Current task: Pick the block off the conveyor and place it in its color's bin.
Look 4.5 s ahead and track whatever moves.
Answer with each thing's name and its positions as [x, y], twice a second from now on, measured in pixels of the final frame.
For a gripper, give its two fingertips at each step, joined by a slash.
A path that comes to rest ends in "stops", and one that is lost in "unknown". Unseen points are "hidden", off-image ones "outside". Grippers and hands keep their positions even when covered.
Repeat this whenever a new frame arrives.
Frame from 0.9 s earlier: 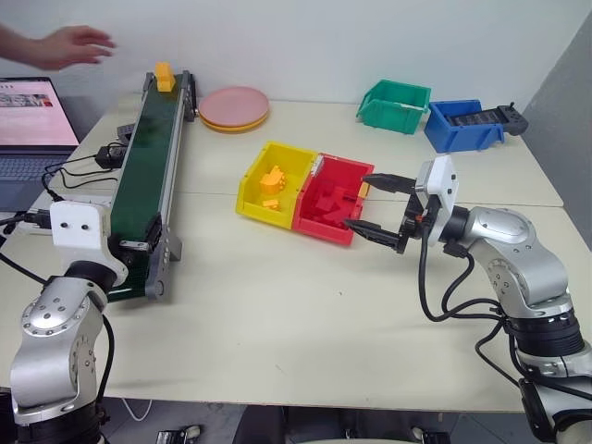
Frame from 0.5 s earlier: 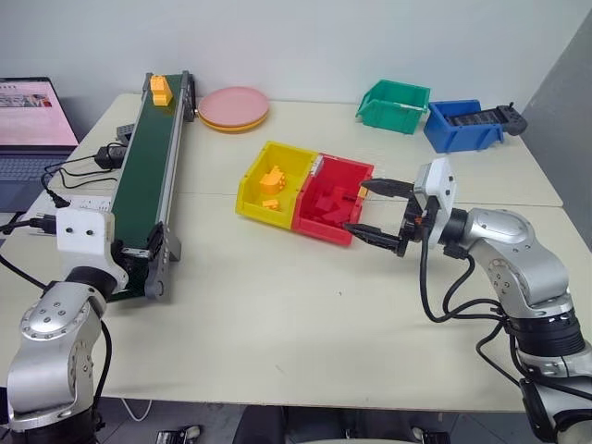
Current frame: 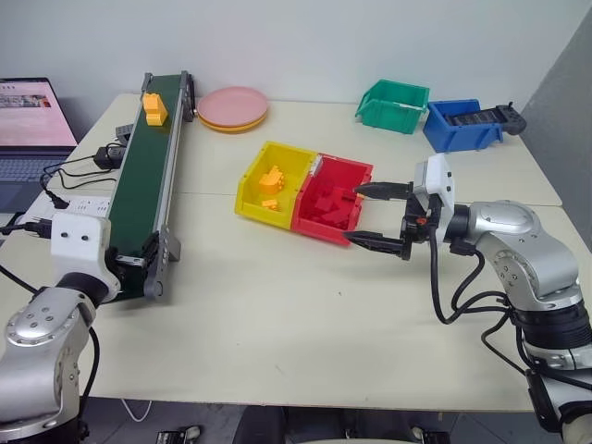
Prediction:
orange-yellow toy block: [154, 109] [148, 135] [142, 160] [135, 189] [134, 217] [169, 193] [204, 169] [238, 168] [256, 181] [275, 193]
left gripper: [156, 232]/[104, 227] [156, 228]/[103, 221] [156, 223]/[102, 216] [157, 221]/[106, 214] [157, 219]/[121, 213] [195, 192]/[160, 184] [233, 165]/[199, 156] [252, 165]/[218, 153] [248, 179]/[211, 163] [244, 193]/[204, 173]
right gripper: [353, 190]/[342, 234] [349, 194]/[340, 240] [346, 198]/[338, 246] [344, 202]/[337, 251] [347, 206]/[340, 255] [349, 203]/[343, 255] [350, 200]/[346, 254] [363, 191]/[353, 242] [377, 192]/[363, 240] [390, 193]/[372, 239]

